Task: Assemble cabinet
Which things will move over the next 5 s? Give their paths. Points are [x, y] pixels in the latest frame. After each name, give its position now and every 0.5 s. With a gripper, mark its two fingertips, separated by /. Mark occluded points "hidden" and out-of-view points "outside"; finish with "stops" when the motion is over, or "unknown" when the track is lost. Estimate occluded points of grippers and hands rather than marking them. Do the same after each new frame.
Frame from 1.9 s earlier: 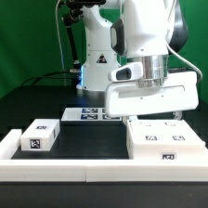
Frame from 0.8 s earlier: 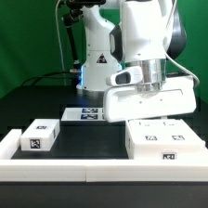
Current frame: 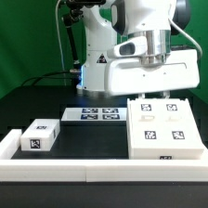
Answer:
white cabinet body with doors: [164, 131] [162, 124] [162, 123] [165, 125] [167, 127] stops
gripper: [149, 117]/[158, 116] [152, 95]/[161, 94] [152, 94]/[160, 94] [156, 86]/[162, 85] [159, 85]/[164, 84] [151, 86]/[169, 85] [89, 97]/[126, 96] [76, 100]/[114, 97] [41, 107]/[79, 105] [26, 113]/[64, 110] [23, 119]/[60, 116]

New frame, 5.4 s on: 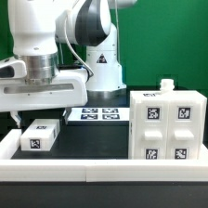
white cabinet top block: [41, 134] [47, 132] [53, 130] [76, 108] [112, 75] [143, 64] [150, 66] [160, 69] [169, 72] [172, 74] [173, 82]
gripper: [23, 127]/[59, 125] [24, 134]/[60, 132] [33, 133]/[58, 132] [59, 105]/[85, 103] [99, 69]/[127, 68] [119, 65]/[148, 64] [130, 66]/[158, 65] [142, 71]/[171, 70] [145, 72]/[174, 70] [149, 73]/[178, 72] [150, 82]/[179, 80]

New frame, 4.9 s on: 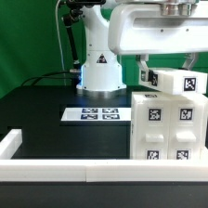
white cabinet top block: [174, 81] [173, 83] [173, 83] [172, 83] [171, 83] [170, 83] [170, 83] [171, 83] [171, 83] [168, 83] [168, 83]
gripper: [151, 80]/[180, 78] [150, 83]/[179, 81] [150, 83]/[179, 81] [150, 83]/[180, 81] [152, 82]/[186, 82] [157, 81]/[189, 83] [162, 81]/[188, 84] [171, 81]/[186, 85] [175, 81]/[179, 86] [180, 78]/[184, 84] [181, 73]/[189, 77]

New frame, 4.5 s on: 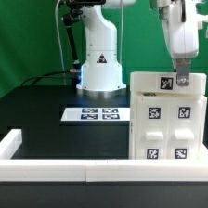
gripper: [180, 78]/[184, 84] [181, 73]/[189, 77] [176, 68]/[205, 71] [171, 69]/outside [164, 71]/outside [164, 70]/outside [165, 73]/[197, 68] [169, 77]/[179, 73] [164, 82]/[172, 79] [164, 82]/[170, 80] [156, 82]/[177, 80]

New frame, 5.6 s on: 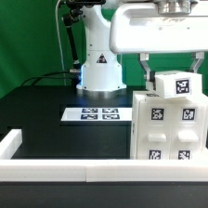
white cabinet top block: [175, 84] [169, 84] [167, 84] [169, 84] [171, 84] [170, 86] stops
gripper: [154, 81]/[186, 80] [152, 82]/[186, 81] [153, 81]/[183, 80] [158, 80]/[178, 80] [165, 80]/[172, 82] [169, 80]/[170, 82] [170, 70]/[177, 70] [170, 66]/[182, 64] [162, 63]/[203, 58] [156, 64]/[206, 58] [156, 66]/[202, 62]

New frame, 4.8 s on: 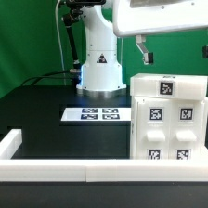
gripper: [154, 63]/[203, 59] [158, 67]/[199, 63] [167, 73]/[186, 69] [166, 83]/[174, 77] [166, 86]/[172, 81] [161, 85]/[176, 81] [155, 84]/[183, 82] [153, 83]/[186, 83] [152, 82]/[185, 83] [155, 81]/[183, 84] [160, 80]/[180, 84]

